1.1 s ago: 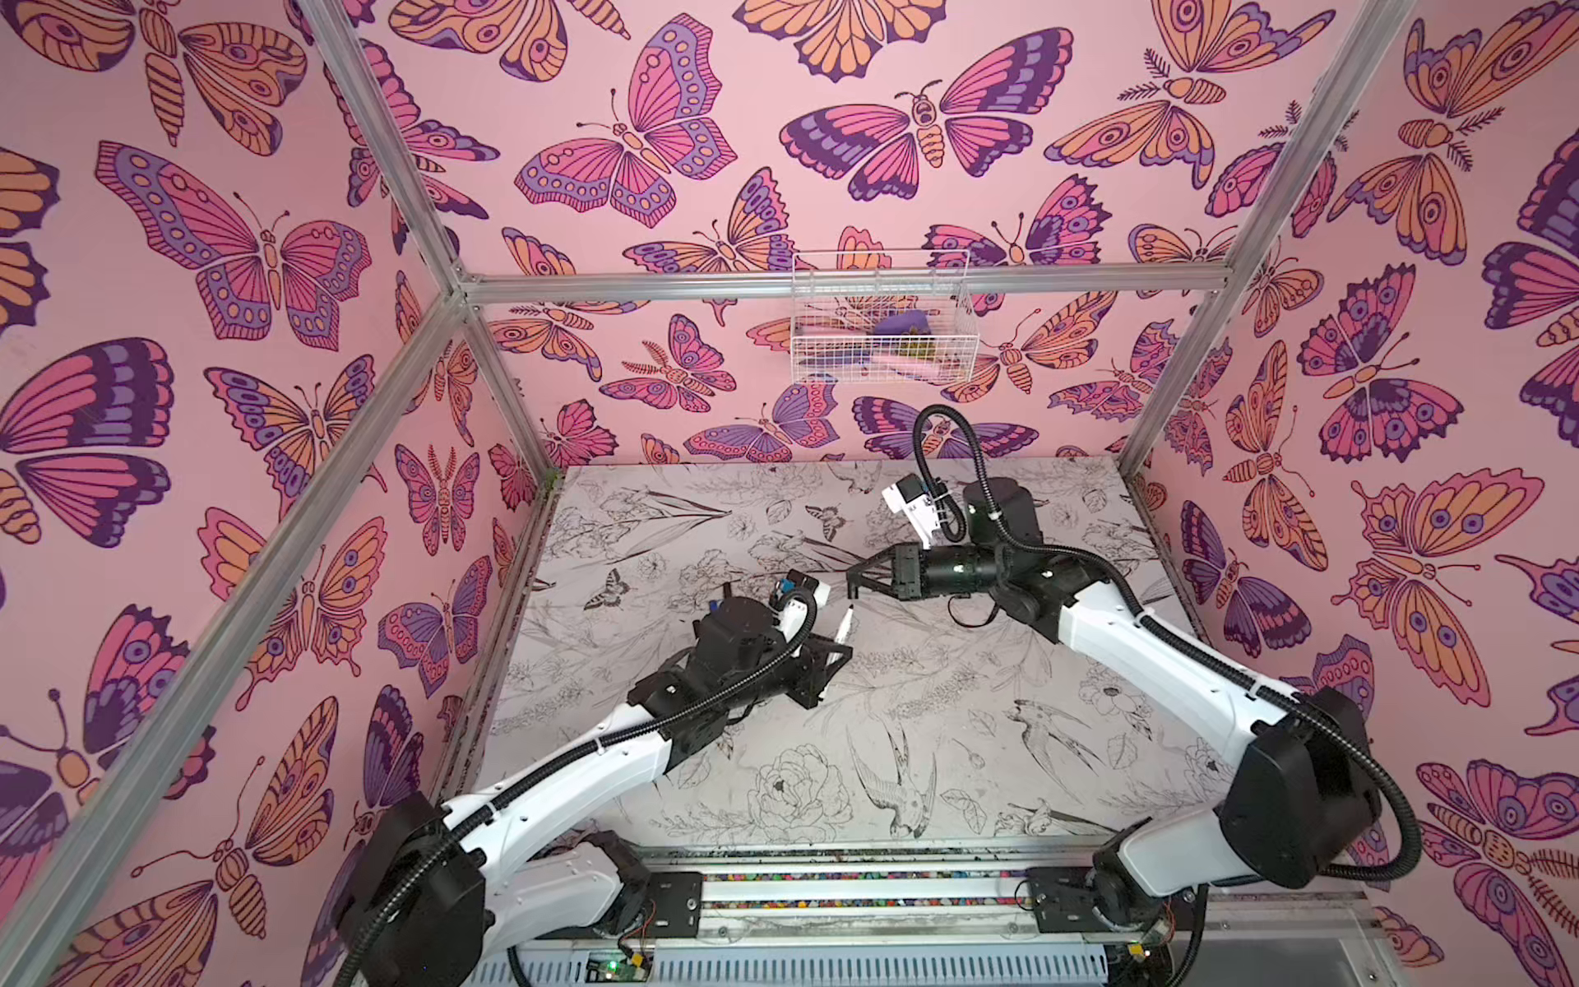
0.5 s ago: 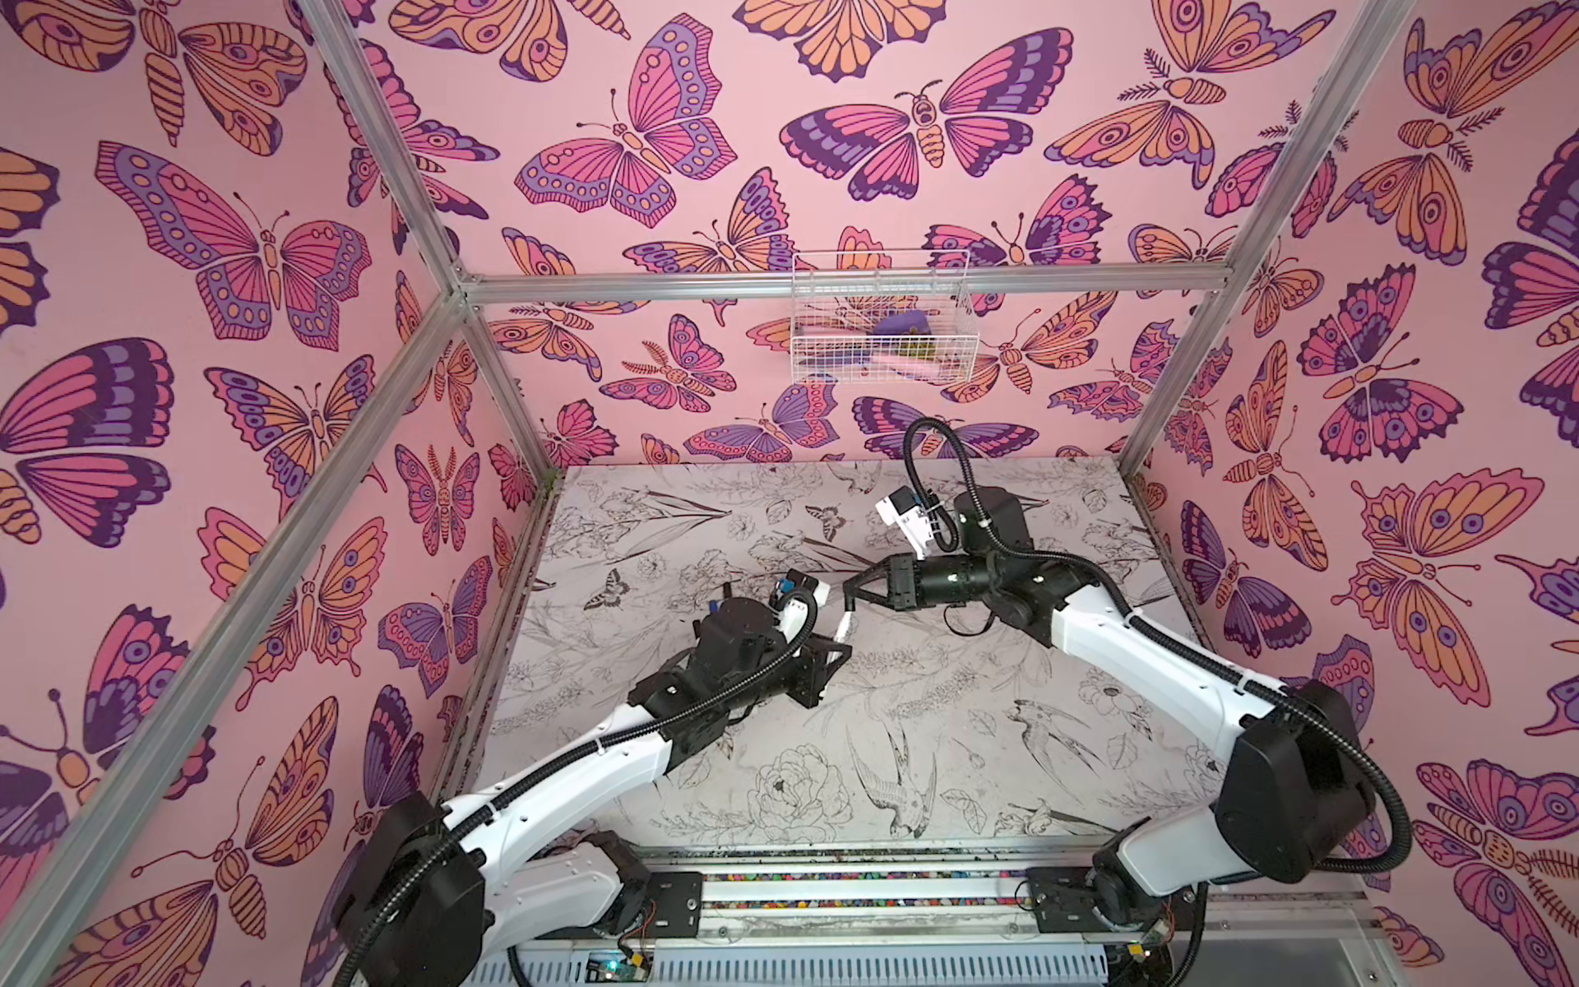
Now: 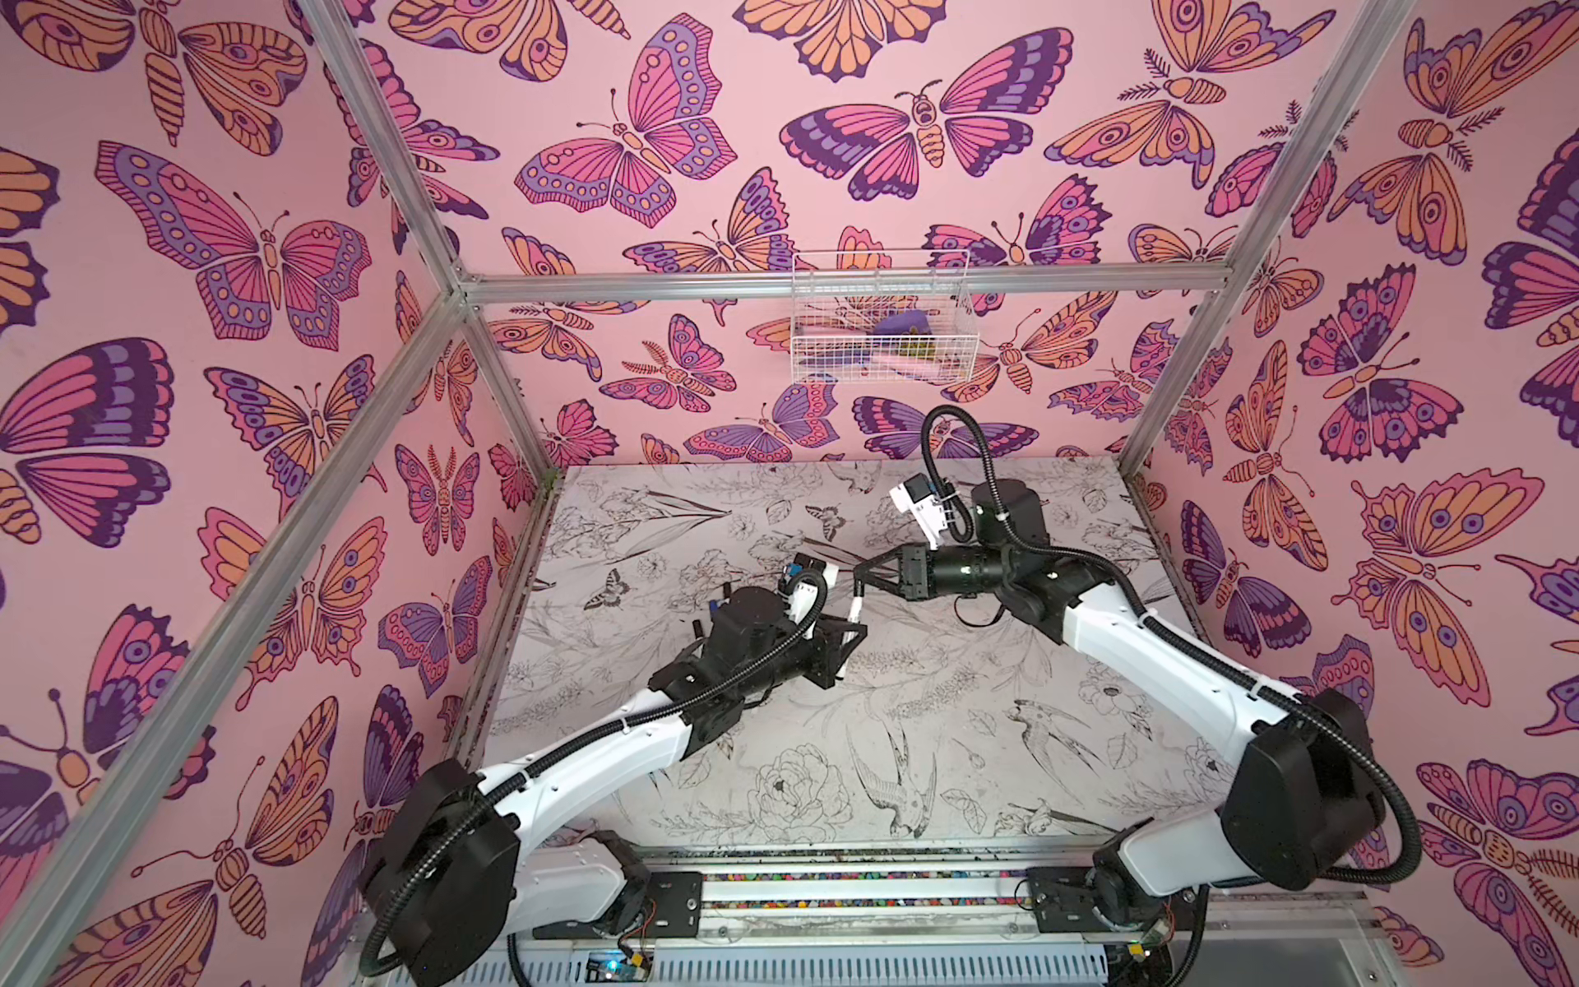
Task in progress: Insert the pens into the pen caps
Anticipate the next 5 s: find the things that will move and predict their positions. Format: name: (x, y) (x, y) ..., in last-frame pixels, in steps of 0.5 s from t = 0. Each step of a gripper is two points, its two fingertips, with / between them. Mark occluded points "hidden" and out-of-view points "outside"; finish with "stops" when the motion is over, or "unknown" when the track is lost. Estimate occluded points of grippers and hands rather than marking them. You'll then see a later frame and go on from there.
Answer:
white marker pen: (854, 624) (859, 609) (864, 611) (867, 613) (870, 614) (870, 608) (868, 593) (866, 577) (873, 597) (873, 605) (867, 629)
black pen cap: (859, 585) (866, 572) (873, 576) (876, 578) (876, 579) (876, 574) (877, 560) (878, 545) (886, 570) (888, 572) (876, 595)
left gripper: (846, 627)/(864, 632) (854, 609)/(873, 612) (859, 606)/(879, 608) (862, 607)/(881, 610) (865, 612)/(883, 614) (865, 609)/(883, 612) (863, 597)/(882, 600) (861, 585)/(881, 587) (866, 600)/(883, 607) (864, 612)/(881, 619) (861, 628)/(879, 634)
right gripper: (854, 570)/(854, 577) (864, 558)/(864, 568) (869, 566)/(869, 576) (870, 567)/(870, 577) (867, 563)/(869, 573) (868, 556)/(870, 566) (872, 546)/(873, 557) (876, 535)/(876, 548) (883, 563)/(886, 575) (886, 565)/(888, 577) (867, 584)/(874, 594)

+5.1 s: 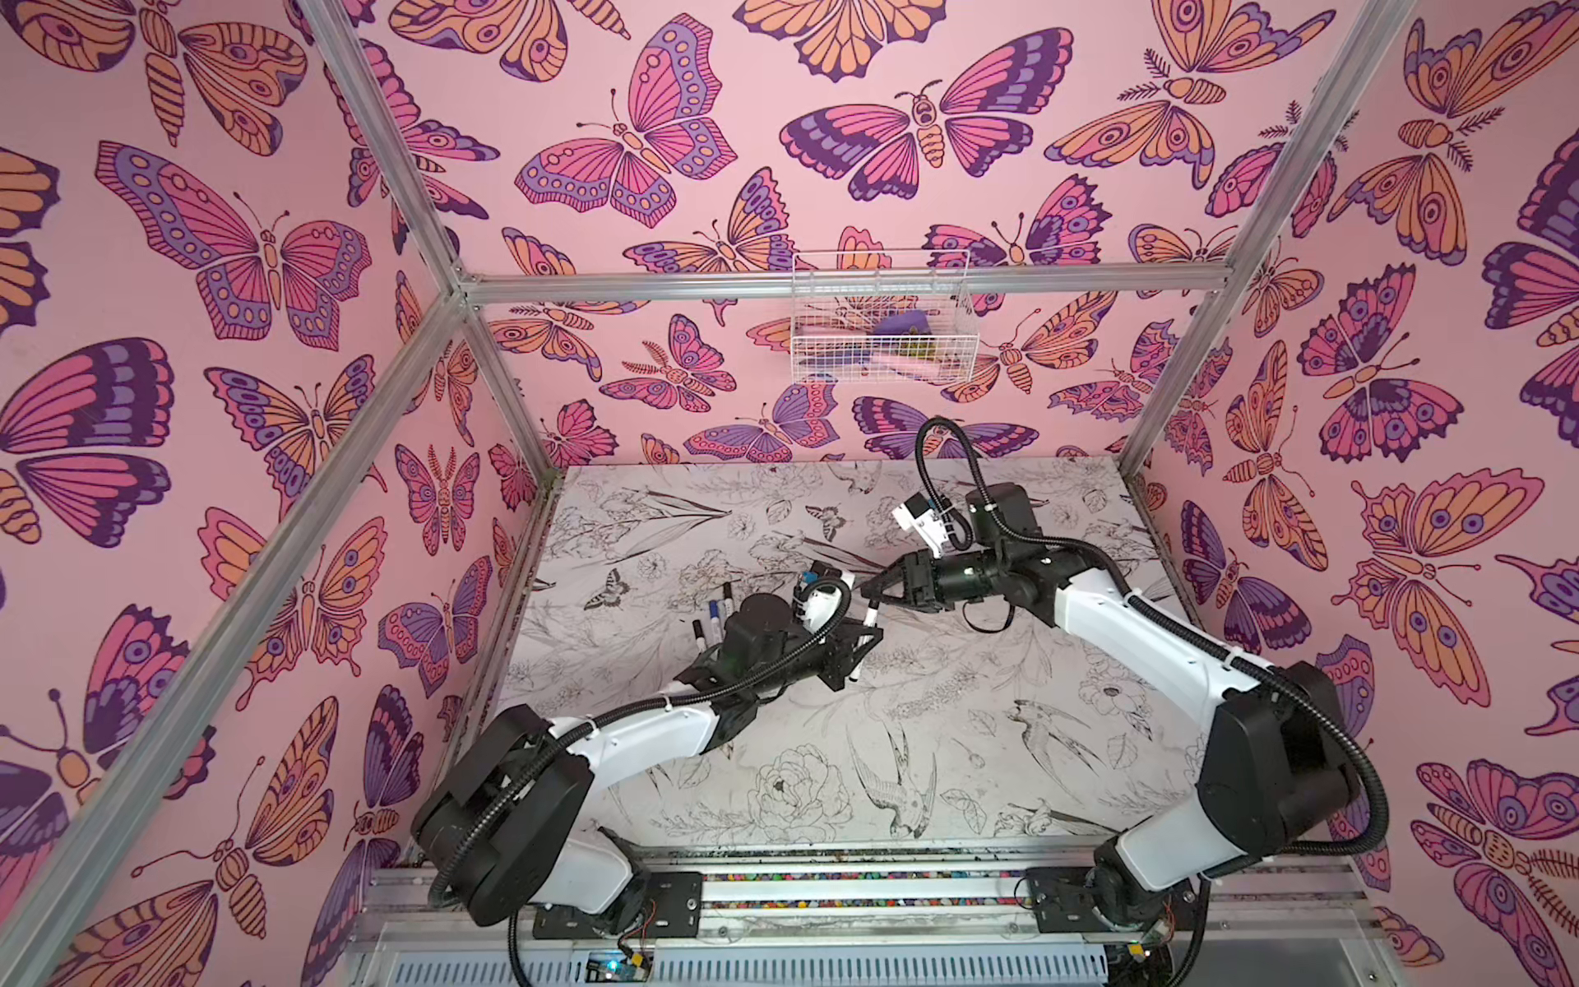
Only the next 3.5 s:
white marker pen: (866, 634) (829, 652) (781, 666) stops
black pen cap: (873, 600) (851, 607) hidden hidden (785, 629) stops
left gripper: (861, 632)/(878, 637) (824, 647)/(844, 652) (773, 670)/(797, 673) (736, 660)/(767, 666) (580, 632)/(607, 639) (570, 659)/(595, 664) (616, 648)/(639, 658) (661, 637)/(683, 651)
right gripper: (864, 587)/(871, 597) (899, 544)/(907, 556) (920, 560)/(929, 570) (963, 570)/(968, 584) (1039, 619)/(1034, 644) (1039, 617)/(1034, 642) stops

